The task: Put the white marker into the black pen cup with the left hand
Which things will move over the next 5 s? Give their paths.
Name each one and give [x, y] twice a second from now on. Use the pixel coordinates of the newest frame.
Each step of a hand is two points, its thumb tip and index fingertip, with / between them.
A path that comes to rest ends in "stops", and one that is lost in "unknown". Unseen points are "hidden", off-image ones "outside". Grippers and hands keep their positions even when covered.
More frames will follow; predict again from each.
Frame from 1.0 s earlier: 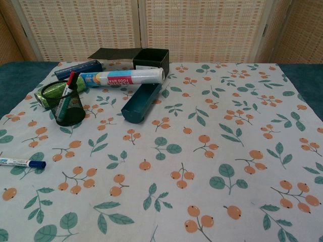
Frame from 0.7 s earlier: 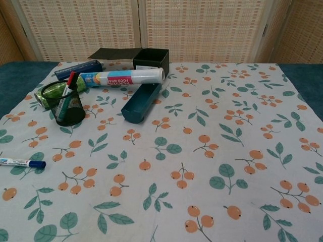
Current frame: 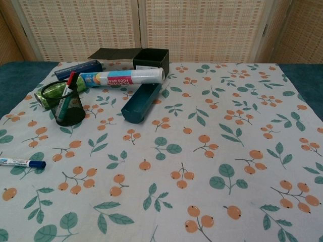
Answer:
white marker with blue cap: [19, 163] [19, 163] [19, 163] [19, 163] [18, 163] [17, 161] [12, 138] [15, 82] [48, 63] [61, 81] [69, 97]
left robot hand: outside [23, 159]/[44, 132] [36, 168]/[50, 150] [28, 165]/[40, 151] [25, 166]/[36, 155] [23, 164]/[29, 157] [16, 141]/[23, 134] [20, 79]/[23, 71] [47, 56]/[51, 46] [57, 64]/[66, 51] [50, 68]/[64, 47]

